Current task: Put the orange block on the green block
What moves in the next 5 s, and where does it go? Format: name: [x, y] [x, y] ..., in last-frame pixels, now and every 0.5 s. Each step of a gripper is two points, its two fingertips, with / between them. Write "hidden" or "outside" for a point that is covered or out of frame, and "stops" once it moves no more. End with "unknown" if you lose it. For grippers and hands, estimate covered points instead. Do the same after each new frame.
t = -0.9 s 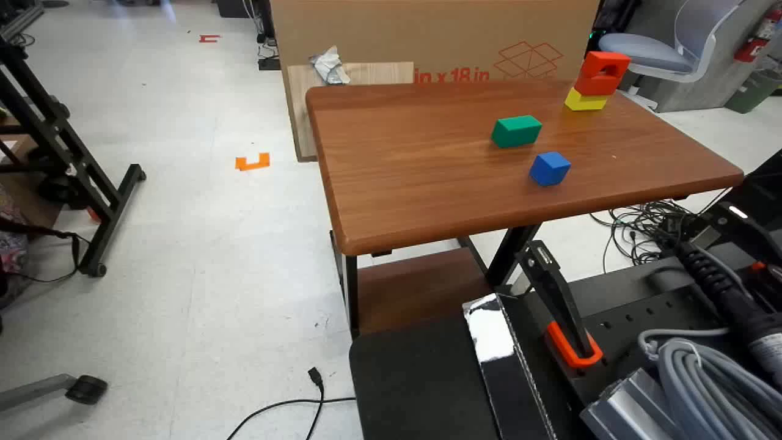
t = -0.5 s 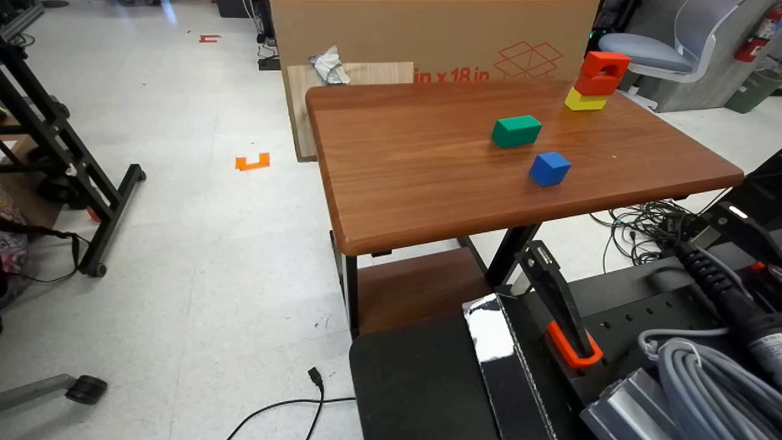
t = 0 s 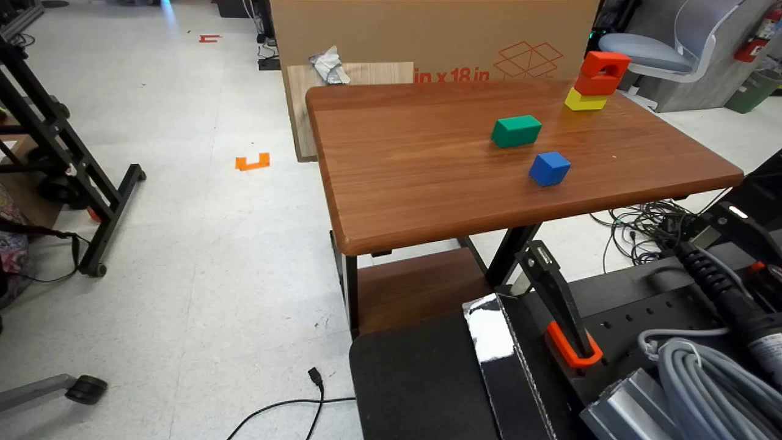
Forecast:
gripper: outside outside outside outside [774, 10]/[706, 13] [699, 53]/[642, 57] [681, 56]/[626, 60] [665, 59]/[613, 64] [646, 62]/[597, 67] [637, 61]/[589, 66] [615, 70]/[584, 74]

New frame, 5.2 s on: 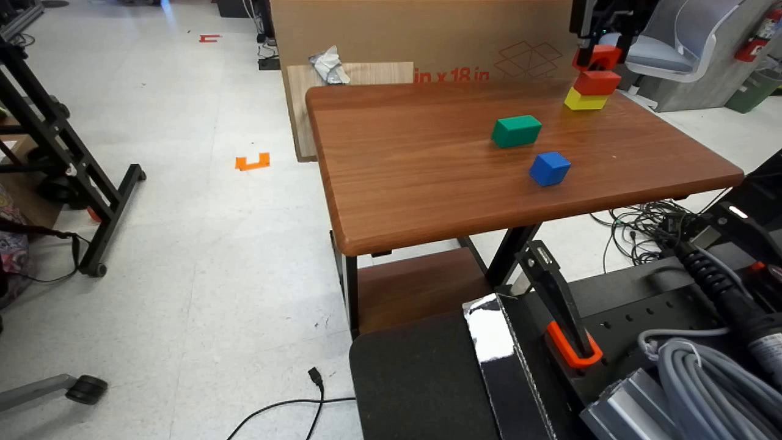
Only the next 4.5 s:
orange arch block: [596, 59] [577, 76] [559, 94] [544, 104] [545, 106] [542, 106] [538, 98] [526, 104] [522, 107] [522, 109]
gripper: [616, 64]/[585, 67] [619, 27]/[588, 29] [583, 90]/[554, 96] [564, 112]/[535, 120] [568, 112]/[538, 119] [566, 114]/[533, 121] [561, 105]/[528, 112] [547, 110]/[514, 118] [543, 113]/[510, 121] [551, 112]/[507, 122]

